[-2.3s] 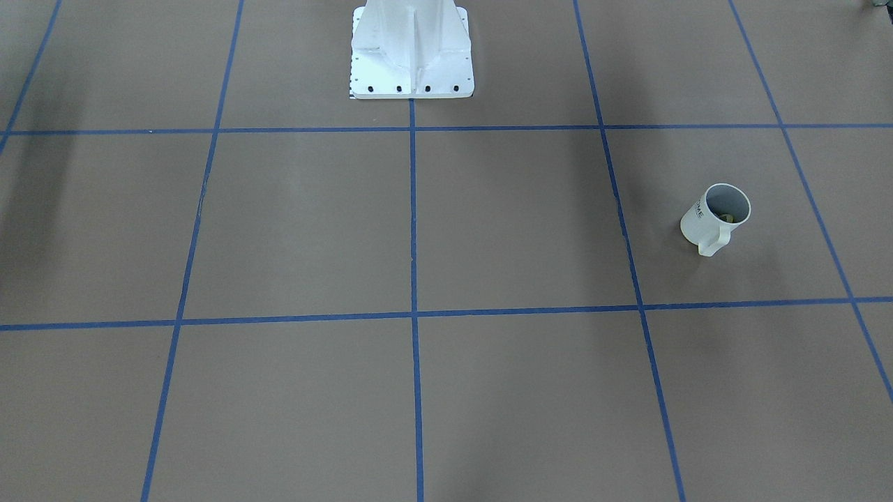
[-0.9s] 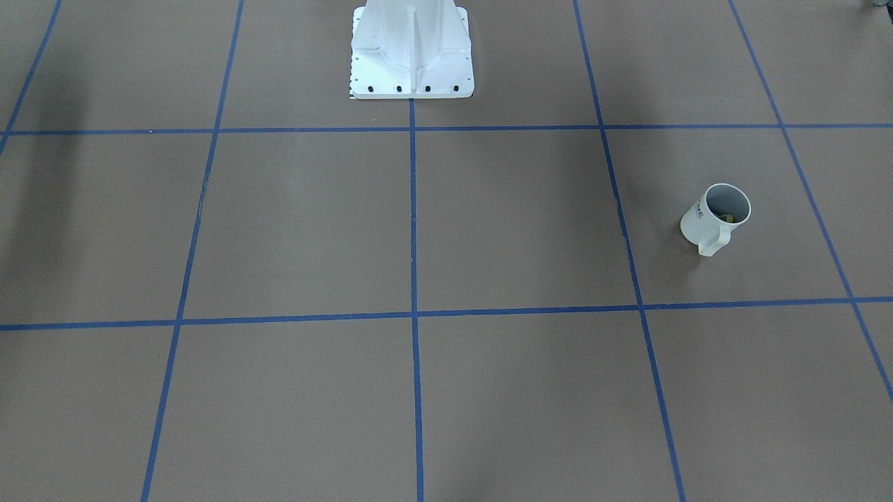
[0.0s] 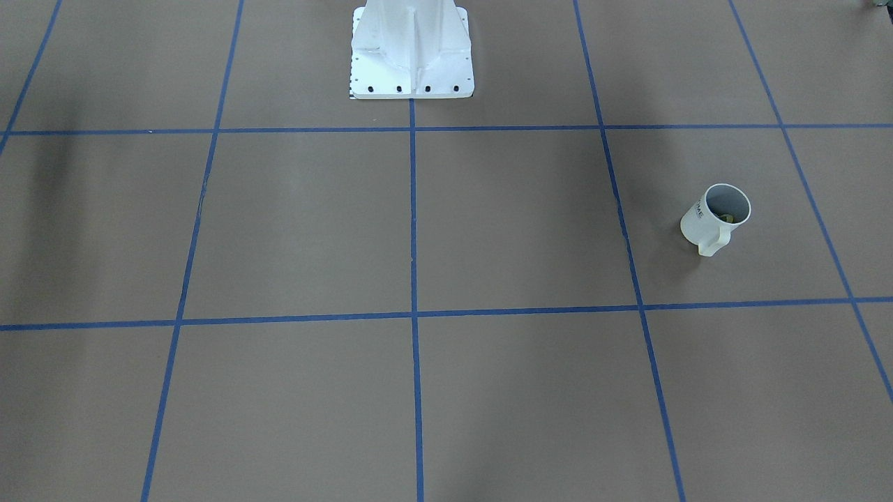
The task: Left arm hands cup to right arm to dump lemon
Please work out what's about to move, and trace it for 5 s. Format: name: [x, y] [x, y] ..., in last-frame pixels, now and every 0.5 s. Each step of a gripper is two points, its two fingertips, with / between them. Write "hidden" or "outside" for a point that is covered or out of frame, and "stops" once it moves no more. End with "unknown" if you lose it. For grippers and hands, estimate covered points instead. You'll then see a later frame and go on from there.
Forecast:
white mug: [716, 219] [716, 219] [716, 219] [715, 220] [714, 221] [713, 222] [702, 222] [673, 219] [643, 216] [595, 227] [527, 252]
lemon slices: [724, 219] [724, 219] [724, 219] [723, 220] [722, 221] [720, 222] [710, 222] [680, 221] [651, 219] [602, 230] [533, 255]
robot's left gripper: outside outside/[867, 147] [843, 188]/[795, 180] [800, 210]/[755, 204] [775, 215]/[735, 212] [755, 216]/[737, 214] [743, 215]/[742, 214] [733, 198]/[731, 198] [698, 195]/[696, 195] [638, 211]/[636, 211] [562, 241]/[560, 241]
robot's right gripper: outside outside [3, 191]/outside [3, 191]/outside [1, 193]/outside [0, 194]/outside outside [3, 197]/outside [43, 218]/outside [136, 262]/[59, 303] [280, 246]/[221, 283]

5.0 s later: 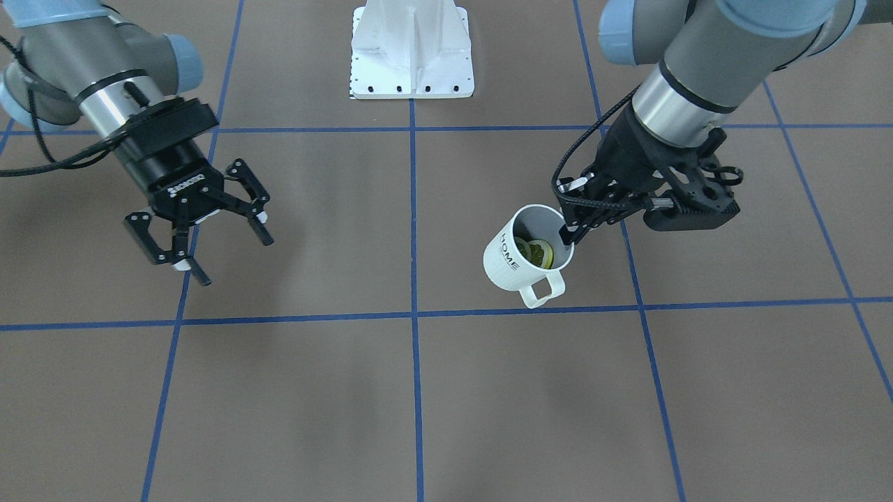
white mug: [529, 252] [483, 248] [437, 244] [423, 235] [410, 224] [397, 212] [388, 203] [387, 201] [380, 204] [370, 211] [340, 225]
lemon slices: [534, 255] [487, 251] [441, 247] [426, 238] [413, 226] [400, 214] [390, 204] [389, 203] [382, 206] [371, 213] [343, 227]
robot's left gripper: [564, 240]/[562, 241] [518, 248]/[516, 248] [476, 232]/[473, 232] [452, 216]/[450, 217] [437, 206]/[435, 207] [429, 200]/[427, 200] [424, 192]/[422, 192] [422, 190]/[420, 190] [435, 189]/[412, 189] [470, 185]/[406, 180] [554, 192]/[494, 184]
robot's right gripper: [275, 247]/[216, 284] [379, 220]/[326, 257] [409, 207]/[359, 241] [413, 204]/[362, 238] [413, 203]/[363, 237] [414, 203]/[363, 236] [414, 202]/[364, 236] [416, 202]/[367, 234] [415, 203]/[371, 233] [411, 206]/[366, 235] [370, 235]/[316, 264]

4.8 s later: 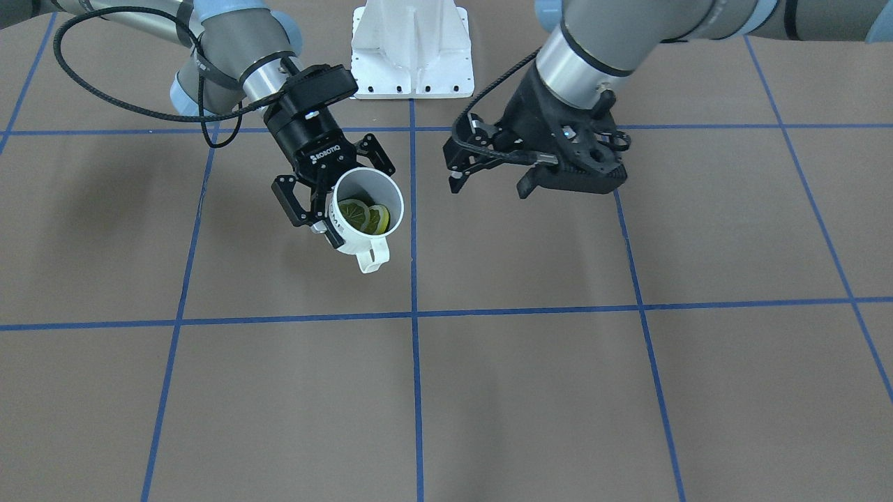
white mug: [363, 215] [293, 245] [183, 252] [84, 255] hidden hidden hidden hidden hidden hidden hidden
lemon slices: [364, 218] [298, 248] [191, 252] [95, 251] hidden hidden hidden hidden hidden hidden hidden
robot's left gripper: [519, 193]/[457, 187] [618, 183]/[560, 173] [715, 188]/[656, 175] [791, 193]/[730, 177] [819, 195]/[757, 180] [857, 187]/[795, 177] stops
robot's right gripper: [391, 221]/[341, 250] [330, 254]/[272, 283] [244, 265]/[184, 290] [79, 248]/[11, 266] outside outside outside outside outside outside outside

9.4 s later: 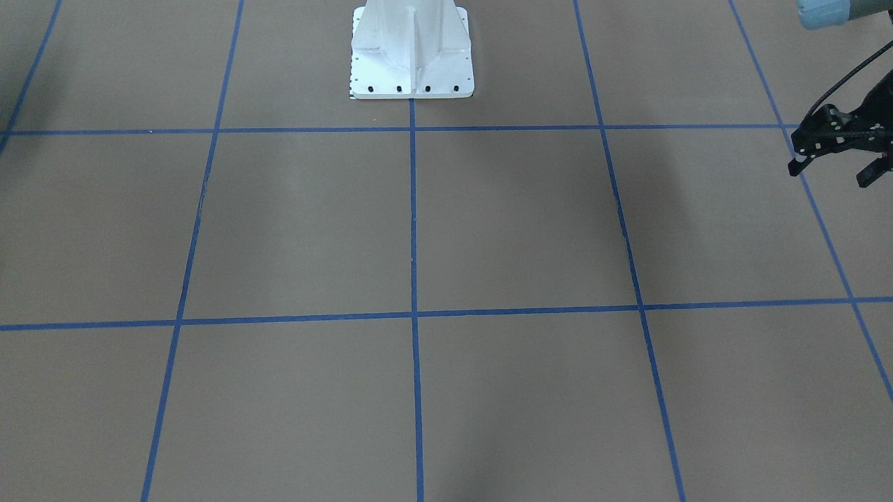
white mug: hidden hidden [0, 278] [88, 291] [209, 308] [300, 283] [367, 263] [383, 251] [398, 240] [402, 238] [405, 236]
robot's left gripper: [857, 184]/[793, 172] [853, 183]/[790, 171] [839, 189]/[776, 172] [827, 203]/[762, 183] [787, 197]/[727, 186] [705, 188]/[652, 189] [612, 198]/[559, 205] [562, 211]/[505, 216] [515, 224]/[461, 224] [486, 222]/[442, 220] [471, 217]/[433, 215]
robot's right gripper: outside outside outside [107, 300]/[32, 336] [253, 318]/[184, 350] [354, 300]/[292, 324] [402, 277]/[343, 297] [419, 262]/[363, 280] [426, 253]/[371, 271] [428, 251]/[376, 269] [433, 249]/[381, 266]

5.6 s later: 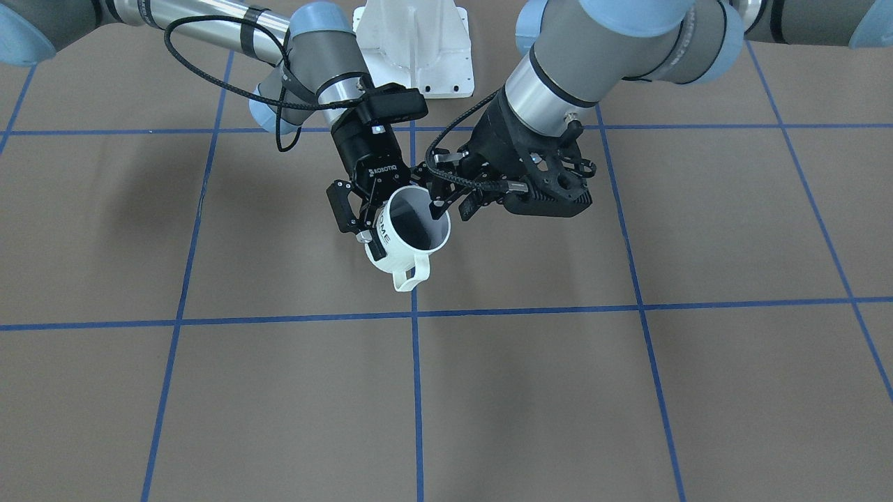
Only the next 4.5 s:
white mug: [407, 233] [408, 231] [408, 229] [409, 228] [411, 229] [414, 232] [420, 238] [426, 243] [478, 251] [560, 260]
robot's left gripper: [460, 215]/[433, 213] [459, 215]/[434, 214] [453, 214]/[437, 213] [447, 214]/[443, 214] [447, 216]/[446, 216] [449, 220]/[448, 220] [452, 223]/[450, 223] [458, 227]/[457, 227] [498, 241]/[497, 242] [590, 246]/[588, 247]
robot's right gripper: [435, 246]/[384, 263] [436, 243]/[385, 259] [437, 241]/[386, 258] [437, 240]/[384, 255] [436, 232]/[378, 248] [434, 211]/[377, 227] [419, 171]/[361, 187] [390, 167]/[327, 186] [340, 223]/[271, 242] [252, 285]/[176, 304]

